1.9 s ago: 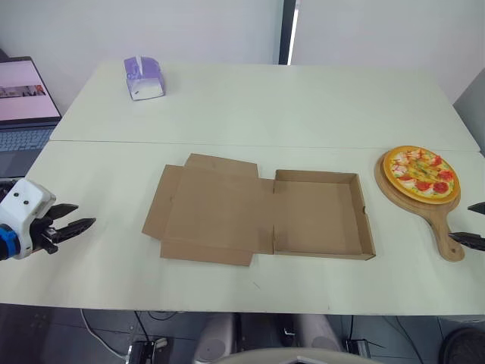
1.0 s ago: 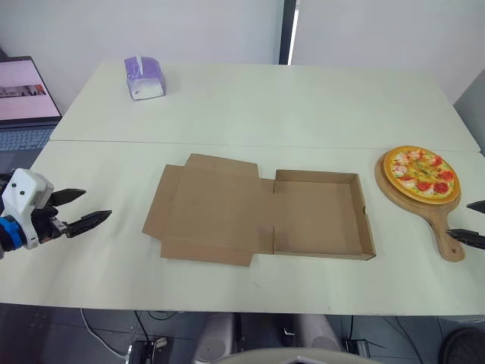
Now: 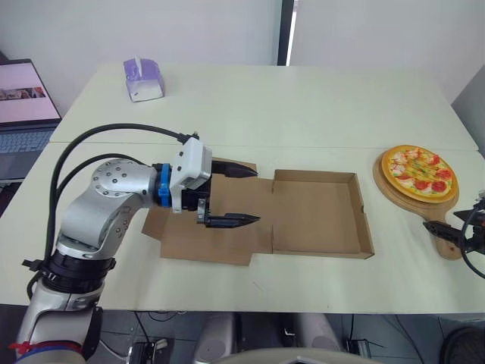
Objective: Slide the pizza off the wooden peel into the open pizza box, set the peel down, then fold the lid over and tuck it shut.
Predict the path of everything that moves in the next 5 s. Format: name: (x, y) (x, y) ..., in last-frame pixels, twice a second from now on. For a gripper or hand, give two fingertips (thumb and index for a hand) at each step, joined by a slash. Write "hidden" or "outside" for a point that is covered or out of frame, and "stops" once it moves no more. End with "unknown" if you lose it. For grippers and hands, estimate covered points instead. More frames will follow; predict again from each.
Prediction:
toy pizza: (419, 174) (416, 174) (411, 170) (409, 158) (391, 136) (369, 150) (331, 196) (313, 217) (310, 217) stops
wooden pizza peel: (418, 193) (415, 192) (411, 188) (409, 177) (395, 153) (379, 162) (375, 173) (390, 177) (413, 182) (425, 186) (421, 191)
left gripper: (258, 174)/(261, 218) (270, 170)/(273, 218) (276, 168)/(279, 217) (264, 168)/(269, 214) (249, 169)/(255, 213) (245, 173)/(251, 216) (246, 176)/(250, 221) (251, 173)/(255, 220) (258, 168)/(264, 216) (257, 166)/(266, 212) (243, 168)/(257, 210)
right gripper: (453, 213)/(423, 223) (438, 215)/(420, 221) (430, 216)/(421, 219) (432, 204)/(421, 207) (434, 180)/(419, 190) (431, 180)/(418, 195) (431, 182)/(422, 199) (439, 192)/(429, 206) (451, 210)/(436, 218) (452, 210)/(432, 218) (436, 182)/(410, 198)
human hand: outside outside outside (13, 160)/(28, 163) (46, 166)/(63, 172) (60, 167)/(78, 175) (61, 167)/(79, 174) (53, 158)/(70, 163) (40, 144)/(56, 144) (32, 136)/(47, 133) (33, 137)/(46, 132)

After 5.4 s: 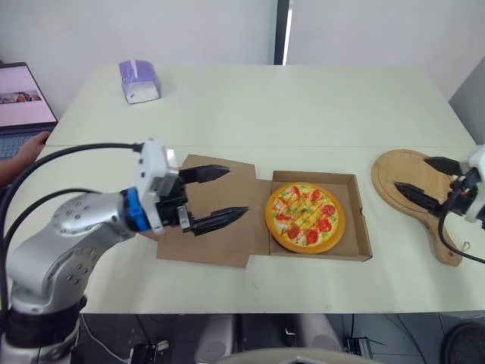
toy pizza: (305, 218) (307, 218) (309, 219) (311, 219) (305, 217) (299, 215) (287, 207) (278, 214) (266, 212) (268, 210) (269, 208)
cardboard pizza box: (255, 213) (257, 213) (259, 213) (261, 212) (258, 201) (255, 190) (258, 167) (265, 165) (268, 168) (271, 166) (273, 162)
left gripper: (231, 170)/(249, 208) (219, 190)/(232, 213) (207, 209)/(215, 219) (196, 229)/(199, 224) (189, 212)/(192, 208) (183, 194)/(185, 191) (192, 155)/(195, 152) (203, 136)/(205, 136) (213, 126)/(216, 127) (216, 122)/(219, 123) (219, 117)/(222, 118)
right gripper: (423, 159)/(393, 183) (400, 158)/(377, 186) (377, 158)/(360, 190) (354, 157)/(343, 193) (362, 149)/(348, 182) (371, 141)/(352, 170) (344, 183)/(341, 186) (342, 218)/(339, 221) (336, 187)/(333, 189) (340, 134)/(321, 144) (336, 114)/(323, 121)

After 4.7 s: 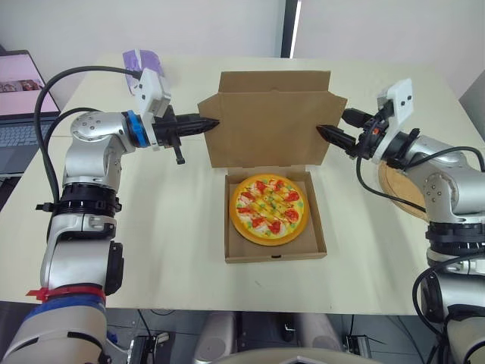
toy pizza: (269, 209) (270, 208) (287, 191) (285, 194) (283, 197) (283, 199) (284, 201) (285, 203) stops
cardboard pizza box: (273, 165) (274, 160) (301, 138) (298, 145) (296, 152) (297, 158) (298, 162) (299, 167) (302, 171) (298, 182) (296, 192)
left gripper: (217, 120)/(220, 122) (220, 115)/(223, 116) (260, 83)/(264, 85) (255, 94)/(260, 96) (250, 106)/(255, 107) (250, 114)/(254, 114) (250, 121)/(254, 120) (253, 129)/(257, 128) (257, 134)/(261, 133) (253, 149)/(257, 147) (250, 161)/(255, 159)
right gripper: (341, 113)/(316, 127) (333, 115)/(328, 118) (366, 105)/(361, 108) (361, 119)/(356, 120) (355, 133)/(350, 133) (354, 139)/(349, 139) (353, 142)/(349, 142) (354, 144)/(349, 144) (355, 144)/(350, 144) (351, 154)/(346, 154) (348, 163)/(343, 162)

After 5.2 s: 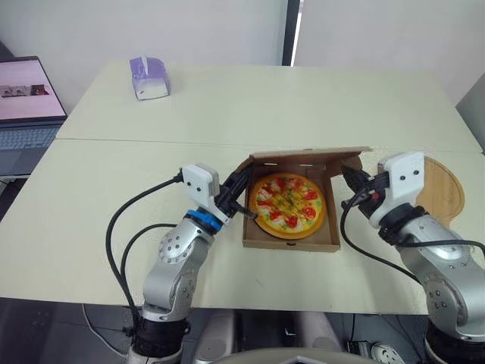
toy pizza: (287, 206) (287, 206) (287, 206) (287, 206) (287, 206) (287, 206) (287, 206) (285, 194) (285, 190) stops
cardboard pizza box: (295, 196) (296, 203) (296, 162) (295, 163) (296, 163) (296, 163) (298, 158) (296, 139) (294, 150) (293, 160) (295, 157)
left gripper: (249, 165)/(254, 164) (248, 185)/(253, 193) (218, 179)/(244, 202) (199, 130)/(225, 152) (224, 112)/(258, 132) (230, 105)/(256, 115) (242, 105)/(248, 103) (249, 74)/(254, 74) (252, 100)/(257, 100) (256, 122)/(260, 121) (258, 116)/(263, 115)
right gripper: (347, 166)/(342, 165) (343, 193)/(336, 194) (361, 184)/(328, 196) (365, 168)/(330, 182) (369, 124)/(332, 137) (368, 115)/(330, 124) (358, 117)/(346, 117) (352, 92)/(346, 93) (350, 110)/(344, 110) (347, 127)/(342, 127) (347, 127)/(341, 127)

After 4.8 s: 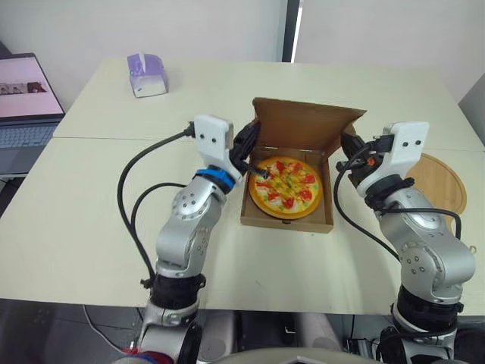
cardboard pizza box: (294, 161) (297, 152) (300, 146) (304, 142) (308, 140) (311, 142) (312, 140) (310, 138) (308, 143) (303, 151) (302, 168)
left gripper: (256, 122)/(261, 121) (261, 106)/(265, 105) (262, 96)/(267, 96) (269, 90)/(274, 91) (274, 86)/(279, 88) (281, 90)/(286, 90) (282, 86)/(287, 86) (277, 80)/(282, 81) (277, 92)/(282, 93) (268, 107)/(272, 108) (266, 131)/(271, 133)
right gripper: (346, 133)/(341, 133) (347, 118)/(342, 118) (348, 108)/(343, 108) (355, 108)/(351, 109) (365, 108)/(360, 109) (368, 108)/(364, 109) (369, 107)/(364, 109) (366, 106)/(362, 109) (364, 112)/(359, 114) (360, 120)/(355, 121) (357, 136)/(353, 138)

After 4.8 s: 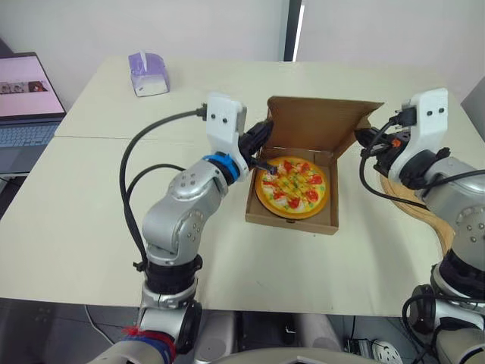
cardboard pizza box: (303, 161) (299, 179) (297, 189) (297, 187) (296, 187) (296, 187) (296, 188) (296, 190) stops
left gripper: (269, 120)/(274, 121) (262, 149)/(267, 150) (255, 174)/(258, 176) (241, 173)/(258, 191) (236, 161)/(249, 199) (282, 96)/(286, 101) (285, 126)/(289, 131) (288, 156)/(291, 161) (291, 182)/(294, 186) (292, 187)/(294, 192) (291, 190)/(294, 194)
right gripper: (359, 129)/(355, 131) (354, 147)/(349, 148) (347, 169)/(342, 170) (354, 172)/(332, 177) (362, 186)/(331, 197) (365, 190)/(335, 202) (360, 192)/(337, 201) (354, 194)/(339, 200) (349, 197)/(341, 200) (368, 190)/(353, 202) (359, 185)/(339, 211)

